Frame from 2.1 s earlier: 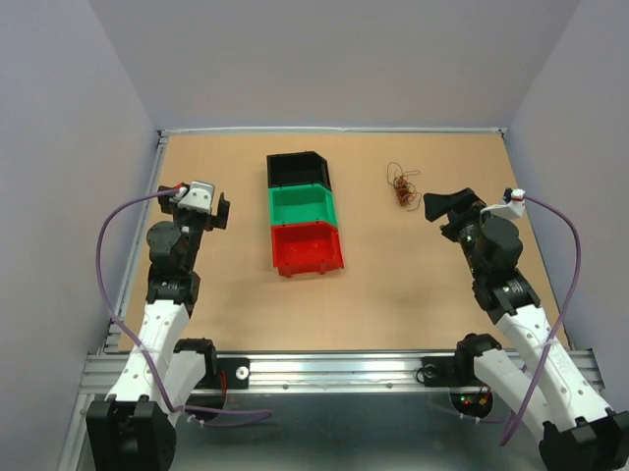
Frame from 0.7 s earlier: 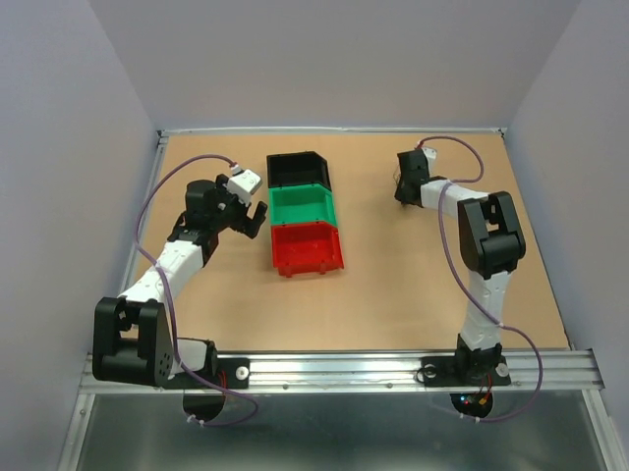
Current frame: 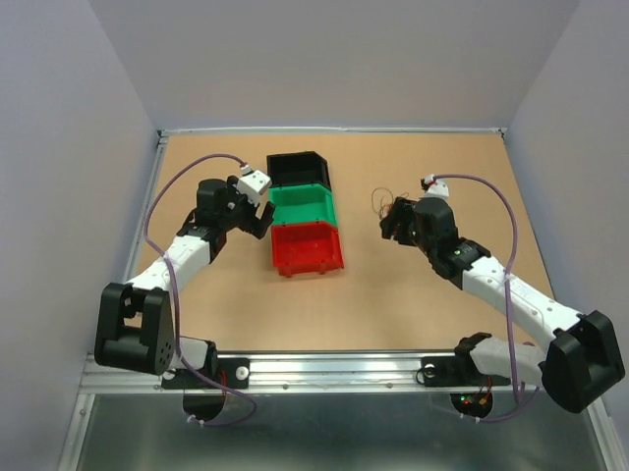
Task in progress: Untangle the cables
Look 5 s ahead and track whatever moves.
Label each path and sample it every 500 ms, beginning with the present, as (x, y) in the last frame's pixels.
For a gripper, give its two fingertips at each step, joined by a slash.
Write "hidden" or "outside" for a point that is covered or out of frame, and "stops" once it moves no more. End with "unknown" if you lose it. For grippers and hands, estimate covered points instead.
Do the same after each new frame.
red plastic bin: (307, 248) (302, 224) (285, 205) (295, 209) stops
green plastic bin: (302, 206) (311, 184) (307, 174) (310, 174) stops
black plastic bin: (298, 170) (316, 151) (325, 145) stops
tangled bundle of thin cables: (389, 209) (394, 253) (394, 253) (394, 253) (355, 245) (340, 247) (338, 250) (342, 250) (374, 236) (440, 234) (434, 240)
thin grey-brown cable: (389, 209) (394, 253) (394, 253) (394, 253) (352, 243) (336, 244) (334, 247) (334, 246) (321, 234) (272, 244) (305, 231)
thin orange cable: (389, 211) (393, 254) (393, 254) (393, 254) (356, 249) (341, 250) (339, 254) (343, 253) (376, 238) (439, 234) (433, 240)
thin dark cable: (389, 209) (394, 253) (394, 253) (394, 253) (355, 245) (340, 247) (338, 250) (342, 250) (374, 236) (440, 234) (434, 240)
robot's left gripper: (250, 202)/(273, 219) (272, 190)/(278, 194) (263, 167)/(263, 167) (243, 167)/(269, 184) (303, 212)/(317, 242) (305, 216)/(318, 246) (309, 227)/(317, 260) (314, 237)/(315, 242) (284, 203)/(284, 203) (278, 201)/(278, 201) (280, 196)/(280, 196)
robot's right gripper: (379, 222)/(401, 225) (375, 217)/(405, 222) (376, 216)/(406, 222) (384, 238)/(407, 244) (346, 240)/(346, 240) (332, 245)/(332, 245) (336, 244)/(336, 244) (331, 252)/(331, 252) (388, 223)/(388, 224) (450, 228)/(451, 230) (439, 237)/(439, 237)

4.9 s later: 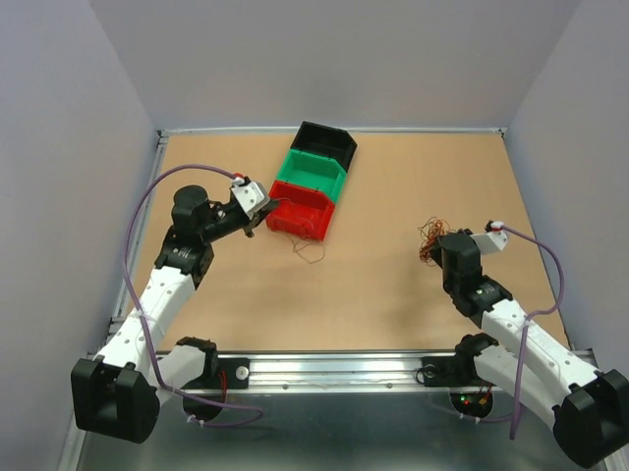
tangled bundle of thin cables: (434, 240) (430, 238) (406, 236) (382, 235) (341, 257) (344, 256) (342, 256) (341, 252) (352, 231) (382, 232) (399, 223)
thin grey-brown cable: (305, 240) (309, 190) (296, 193) (284, 195) stops
thin orange cable: (433, 240) (429, 239) (405, 237) (380, 235) (341, 259) (343, 258) (341, 258) (340, 253) (348, 231) (367, 226) (349, 209)
thin dark cable: (434, 240) (430, 238) (406, 236) (382, 235) (341, 257) (344, 256) (342, 256) (341, 252) (350, 231) (371, 229) (352, 212)
robot's left gripper: (279, 202)/(279, 202) (284, 157)/(284, 157) (289, 184)/(289, 184) (298, 177)/(313, 203) (324, 220)/(331, 249) (326, 228)/(332, 258) (326, 225)/(331, 256) (330, 243)/(330, 243) (323, 229)/(323, 229) (315, 220)/(315, 220) (279, 189)/(279, 189)
robot's right gripper: (440, 237)/(440, 237) (436, 234)/(436, 234) (432, 231)/(432, 231) (381, 229)/(381, 229) (341, 252)/(341, 252) (342, 252)/(342, 252) (342, 251)/(342, 251) (340, 248)/(340, 248) (374, 220)/(374, 220) (425, 224)/(425, 224) (463, 222)/(463, 222)

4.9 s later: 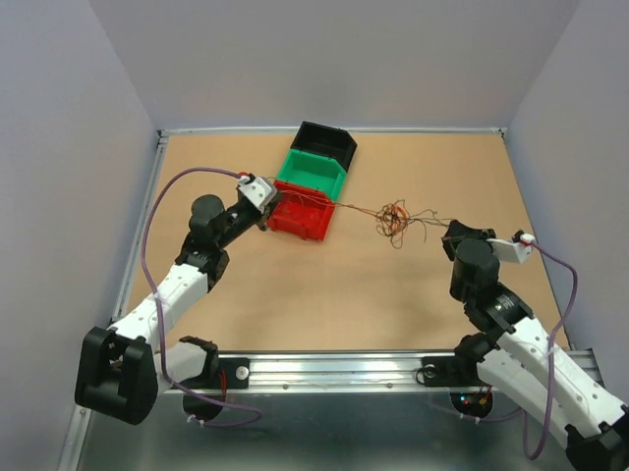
tangled bundle of thin cables: (395, 221) (412, 231) (429, 240) (503, 282) (455, 267) (396, 262) stops
thin orange cable: (359, 210) (314, 203) (269, 197) (216, 199) (195, 186) (239, 207) (275, 234) (285, 241) (302, 241) (356, 227) (352, 228)
thin dark cable: (362, 212) (315, 213) (269, 214) (184, 208) (195, 196) (236, 220) (260, 238) (269, 246) (276, 256) (293, 264) (298, 266)
robot's left gripper: (282, 192)/(282, 192) (256, 177)/(256, 177) (166, 166)/(166, 166) (133, 169)/(133, 169) (165, 162)/(165, 162) (222, 178)/(222, 178) (267, 206)/(267, 206) (272, 210)/(272, 210) (261, 193)/(282, 225) (286, 207)/(301, 240) (313, 225)/(322, 261)
robot's right gripper: (459, 222)/(459, 222) (494, 231)/(494, 231) (521, 244)/(521, 244) (537, 255)/(537, 255) (501, 236)/(502, 239) (397, 215)/(422, 219) (332, 262)/(347, 243) (294, 263)/(311, 240) (329, 221)/(329, 221) (351, 211)/(351, 211) (326, 232)/(326, 232)

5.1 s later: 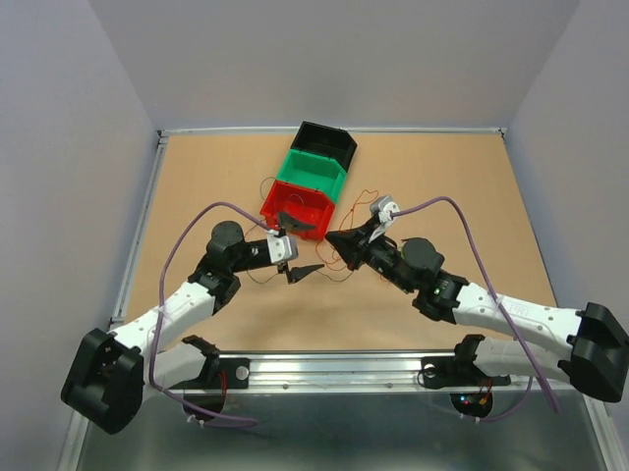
thin orange cable: (346, 230) (348, 230) (350, 230) (348, 231) (332, 245) (317, 260) (316, 263) (316, 264) (317, 260) (316, 247) (336, 231)
robot's left gripper: (316, 227)/(324, 263) (324, 237)/(327, 254) (332, 245)/(334, 259) (337, 253)/(337, 253) (324, 248)/(324, 248) (311, 240)/(311, 240) (309, 237)/(309, 237) (309, 236)/(309, 236) (309, 237)/(309, 237) (308, 238)/(308, 238) (306, 222)/(306, 222)
robot's right gripper: (324, 234)/(324, 234) (324, 234)/(324, 234) (327, 229)/(327, 229) (326, 229)/(326, 229) (318, 235)/(335, 225) (319, 234)/(333, 226) (315, 237)/(327, 228) (313, 244)/(323, 234) (313, 243)/(318, 239) (331, 224)/(331, 224) (351, 209)/(351, 209)

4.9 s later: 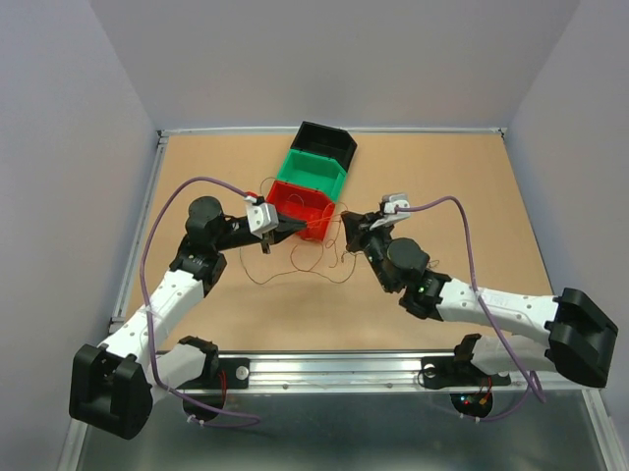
thin orange cable: (328, 234) (355, 225) (341, 151) (322, 118) (320, 131) (309, 154) (304, 173) stops
robot's left gripper: (305, 224)/(305, 224) (302, 209)/(302, 209) (304, 136)/(310, 146) (257, 153)/(283, 167) (232, 147)/(261, 155) (231, 146)/(261, 154) (231, 145)/(261, 153) (230, 155)/(260, 166) (262, 189)/(282, 218) (296, 241)/(304, 270) (304, 258)/(304, 258)
robot's right gripper: (347, 209)/(347, 209) (385, 195)/(385, 195) (353, 131)/(353, 131) (327, 60)/(327, 60) (327, 107)/(327, 107) (319, 142)/(319, 142) (317, 179)/(318, 179) (312, 162)/(327, 162) (326, 175)/(353, 171) (347, 172)/(379, 169) (349, 185)/(379, 176)

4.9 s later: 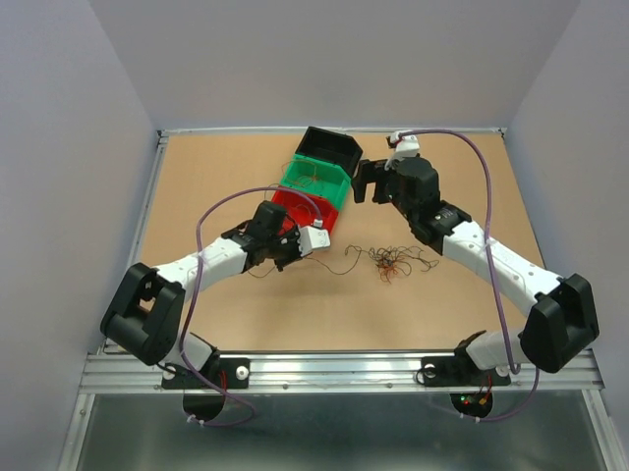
thin dark cable: (299, 260) (289, 241) (306, 222) (327, 202) (323, 193) (322, 185) (330, 192) (339, 208) (343, 207) (343, 201) (343, 197)
robot's left gripper: (303, 257)/(303, 258) (306, 239)/(306, 239) (326, 201)/(326, 201) (351, 184)/(351, 184) (344, 163)/(344, 163) (270, 135)/(270, 135) (279, 137)/(303, 157) (323, 167)/(338, 190) (317, 164)/(317, 164) (316, 169)/(316, 169) (299, 166)/(299, 166)
robot's right gripper: (352, 179)/(385, 174) (333, 224)/(350, 198) (322, 246)/(322, 212) (312, 233)/(319, 204) (308, 208)/(308, 208) (314, 197)/(314, 197) (314, 208)/(314, 208) (310, 210)/(310, 210) (309, 203)/(309, 203) (307, 196)/(307, 196) (301, 205)/(301, 205)

